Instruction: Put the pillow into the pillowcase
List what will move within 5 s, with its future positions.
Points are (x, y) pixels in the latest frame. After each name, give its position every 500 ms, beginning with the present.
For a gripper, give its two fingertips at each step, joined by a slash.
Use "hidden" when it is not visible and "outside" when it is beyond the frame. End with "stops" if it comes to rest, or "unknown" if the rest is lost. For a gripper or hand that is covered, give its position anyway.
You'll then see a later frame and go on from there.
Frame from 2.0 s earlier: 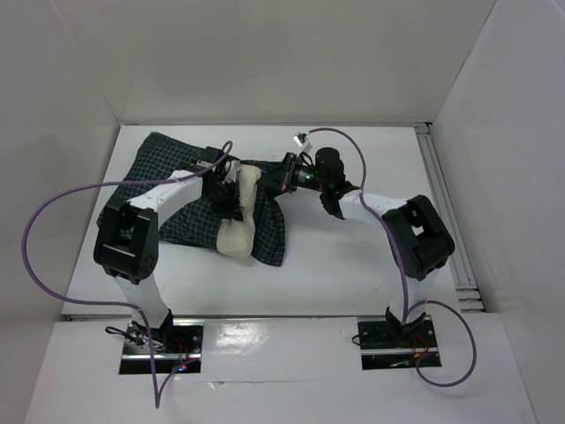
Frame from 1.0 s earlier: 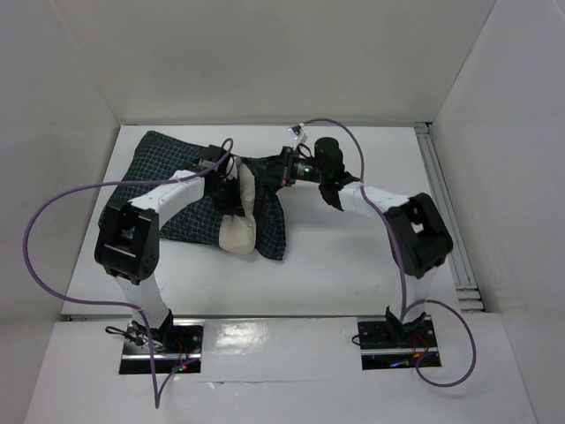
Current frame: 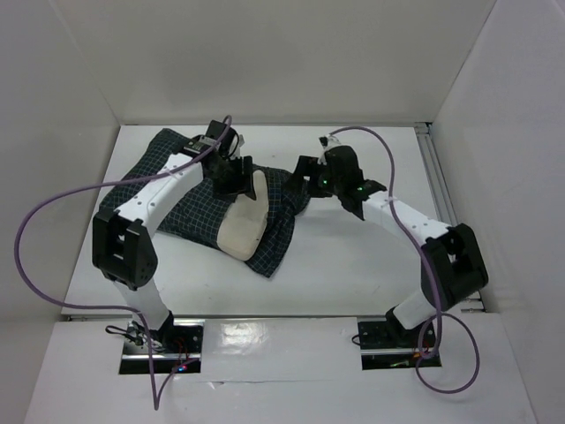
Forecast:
cream pillow: (190, 194) (190, 194) (192, 194) (201, 189) (201, 186) (202, 184) (203, 183) (204, 188) (216, 200) (217, 205) (210, 205)
dark checked pillowcase: (203, 198) (205, 197) (207, 197) (217, 194) (218, 189) (219, 187) (220, 186) (220, 190) (228, 207) (229, 212) (225, 211)
robot's left gripper: (235, 200)/(255, 198) (236, 231)/(263, 240) (235, 242)/(246, 247) (258, 216)/(258, 216) (257, 207)/(257, 207) (257, 204)/(257, 204) (256, 198)/(256, 198) (263, 210)/(263, 210) (261, 200)/(283, 195) (261, 184)/(261, 184) (182, 190)/(201, 177)
robot's right gripper: (284, 185)/(306, 187) (304, 217)/(327, 220) (304, 220)/(328, 223) (291, 218)/(310, 220) (273, 198)/(287, 202) (276, 200)/(277, 201) (271, 202)/(271, 202) (256, 218)/(256, 218) (265, 218)/(265, 218) (266, 229)/(266, 229) (291, 220)/(317, 211)

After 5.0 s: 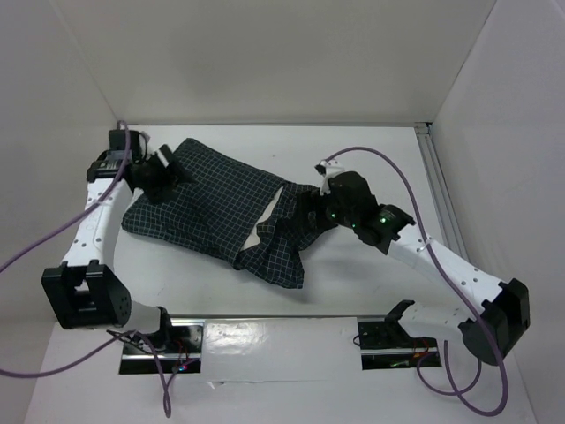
cream pillow: (210, 205) (214, 205) (251, 180) (254, 188) (254, 188) (254, 187) (254, 186) hidden hidden hidden hidden
dark checked pillowcase: (225, 211) (231, 211) (265, 182) (271, 191) (271, 191) (272, 190) (273, 188) (277, 155) (301, 185) stops
robot's left gripper: (177, 195)/(195, 180) (170, 235)/(182, 220) (223, 200)/(223, 200) (182, 214)/(200, 199) (167, 244)/(184, 224) (180, 225)/(180, 225) (175, 207)/(175, 207) (127, 141)/(127, 141) (170, 199)/(178, 185) (209, 247)/(225, 229) (224, 233)/(235, 221)
robot's right gripper: (291, 222)/(317, 214) (280, 264)/(292, 263) (350, 213)/(350, 213) (352, 219)/(374, 233) (353, 227)/(375, 242) (347, 243)/(367, 258) (355, 230)/(355, 230) (392, 129)/(392, 129) (392, 160)/(392, 160) (388, 165)/(388, 165) (385, 167)/(385, 167)

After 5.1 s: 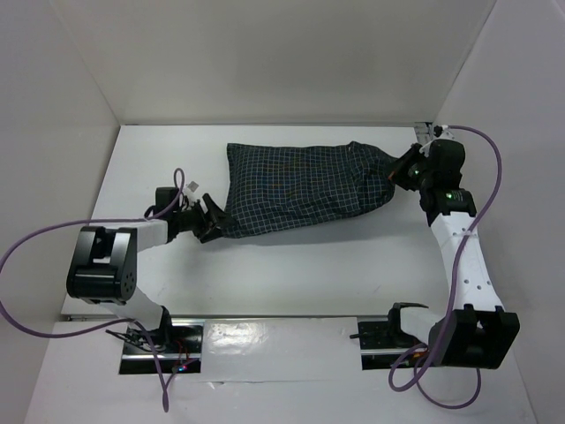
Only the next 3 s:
dark checked pillowcase: (302, 186) (285, 183) (269, 179) (265, 189) (267, 198) stops
robot's left gripper: (226, 233)/(236, 221) (227, 220)/(227, 220) (164, 184)/(164, 184) (135, 147)/(135, 147) (158, 152)/(160, 148) (176, 162)/(192, 148) unknown
robot's right gripper: (385, 167)/(385, 167) (382, 168)/(382, 168) (388, 186)/(388, 186) (414, 142)/(414, 142) (391, 130)/(397, 135) (361, 143)/(387, 157) unknown

